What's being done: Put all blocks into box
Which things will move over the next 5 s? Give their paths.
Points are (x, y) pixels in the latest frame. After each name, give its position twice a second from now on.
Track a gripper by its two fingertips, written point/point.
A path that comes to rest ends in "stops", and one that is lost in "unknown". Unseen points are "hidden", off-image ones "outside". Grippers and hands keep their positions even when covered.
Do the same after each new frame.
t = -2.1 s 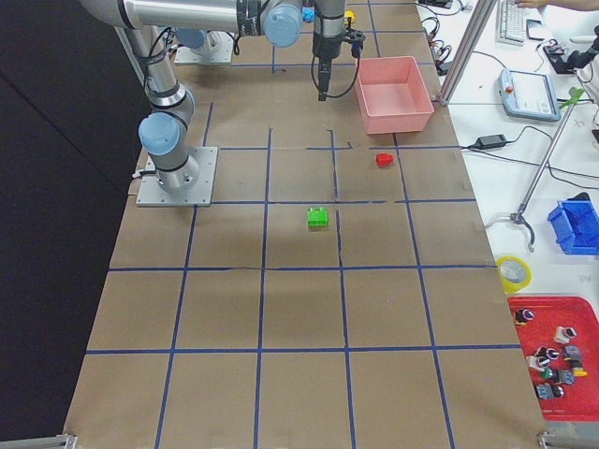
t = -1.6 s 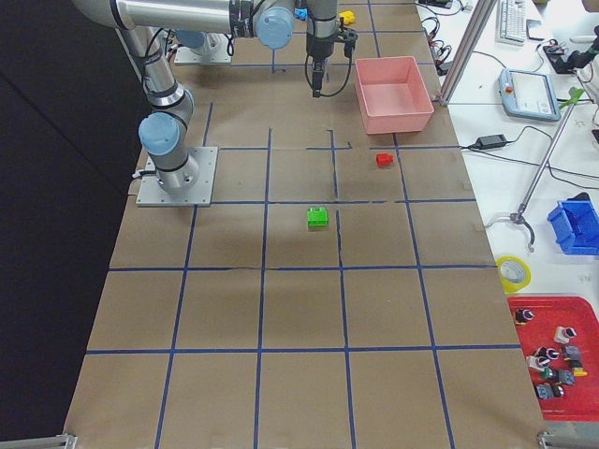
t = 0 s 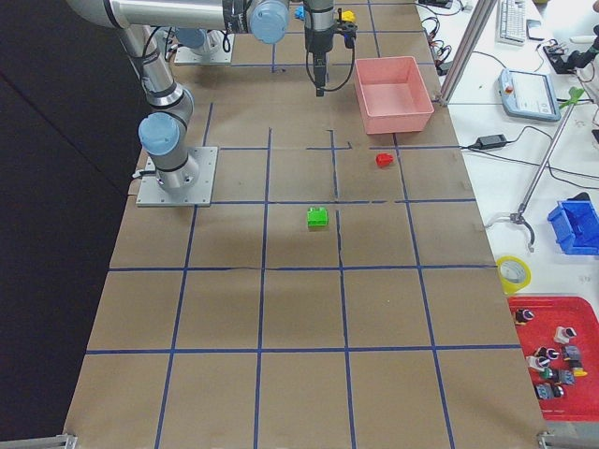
robot's left gripper: outside outside outside outside outside/(309, 1) (314, 7)/(305, 16) (313, 14)/(304, 22) (314, 17)/(306, 24) (314, 18)/(307, 24) (314, 16)/(308, 21) (328, 1)/(322, 7)
robot's right gripper: (320, 81)/(320, 98) (317, 87)/(318, 104) (308, 111)/(309, 130) (304, 137)/(306, 160) (303, 171)/(307, 194) (308, 192)/(311, 216) (316, 205)/(319, 229) (317, 207)/(320, 229) (318, 205)/(321, 227) (318, 207)/(321, 229) (316, 213)/(318, 228)

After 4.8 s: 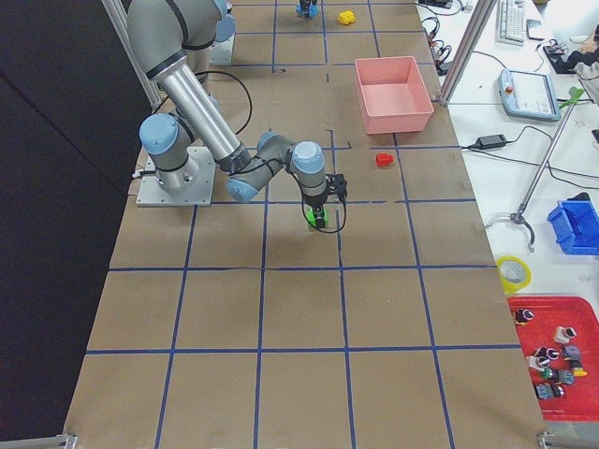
green block: (317, 217) (324, 211) (330, 206) (340, 195) (359, 170) (377, 144) (384, 110) (391, 75) (394, 62) (391, 83) (399, 107)
blue block: (306, 10) (335, 14) (363, 18) (386, 22) hidden hidden hidden hidden (388, 93) stops
robot's left gripper: (321, 7)/(315, 13) outside outside/(372, 5) (396, 32)/(400, 39) (400, 67)/(404, 74) (398, 70)/(403, 81) (397, 33)/(402, 43) (382, 1)/(385, 11) outside outside outside
robot's right gripper: (316, 211)/(319, 229) (312, 210)/(314, 225) (319, 202)/(321, 217) (337, 194)/(341, 209) (367, 165)/(373, 178) (374, 139)/(380, 152) (376, 104)/(381, 116) (386, 63)/(390, 75) (398, 47)/(401, 59) (396, 49)/(401, 63) (399, 49)/(405, 66)

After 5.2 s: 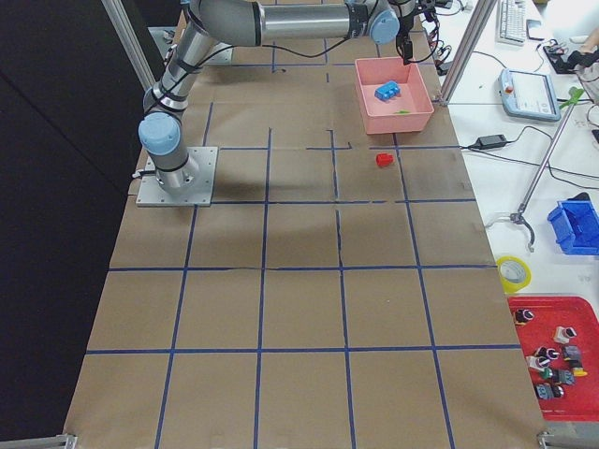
red block: (384, 160) (384, 160) (384, 160) (384, 160) (384, 160) (384, 159) (386, 158) (387, 156) (377, 141) (367, 127) (367, 109)
yellow block: hidden hidden (346, 17) (346, 17) (346, 17) (345, 17) hidden hidden hidden (391, 66) (387, 71)
robot's left gripper: outside outside/(361, 2) (344, 10)/(356, 17) (342, 18)/(353, 25) (343, 20)/(352, 26) (346, 18)/(353, 22) (359, 4)/(365, 8) outside/(383, 4) (387, 31)/(390, 37) (390, 64)/(392, 71) (391, 62)/(394, 73)
robot's right gripper: (398, 57)/(405, 74) (388, 94)/(395, 111) (379, 120)/(386, 137) (383, 136)/(390, 153) (382, 149)/(389, 166) (378, 155)/(384, 171) (378, 158)/(382, 170) (382, 158)/(384, 164) (376, 148)/(379, 155) (358, 128)/(361, 136) (355, 111)/(357, 118)

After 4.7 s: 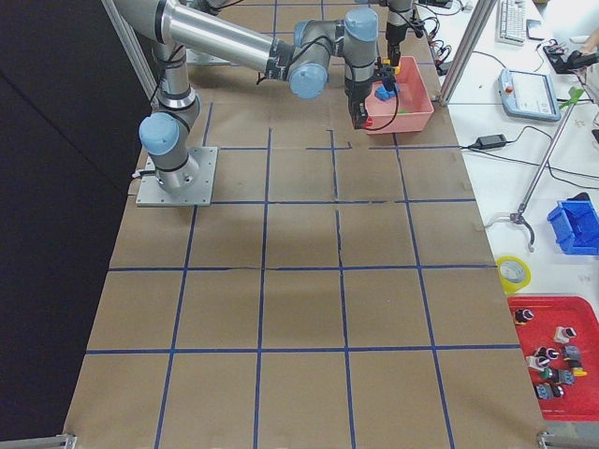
red block: (364, 122) (368, 101) (372, 81) (374, 92) (376, 105) (378, 116) hidden hidden hidden hidden hidden
yellow block: (391, 66) (385, 74) (380, 82) stops
robot's left gripper: (391, 68)/(393, 75) (391, 52)/(395, 63) (377, 4)/(381, 14) outside outside stops
robot's right gripper: (355, 122)/(358, 129) (354, 104)/(355, 111) (363, 83)/(363, 90) (379, 78)/(380, 85) (385, 82)/(387, 91) (385, 74)/(388, 93) (379, 70)/(383, 89) (365, 71)/(372, 87) (332, 62)/(338, 77) (307, 65)/(310, 82) (306, 67)/(307, 83)

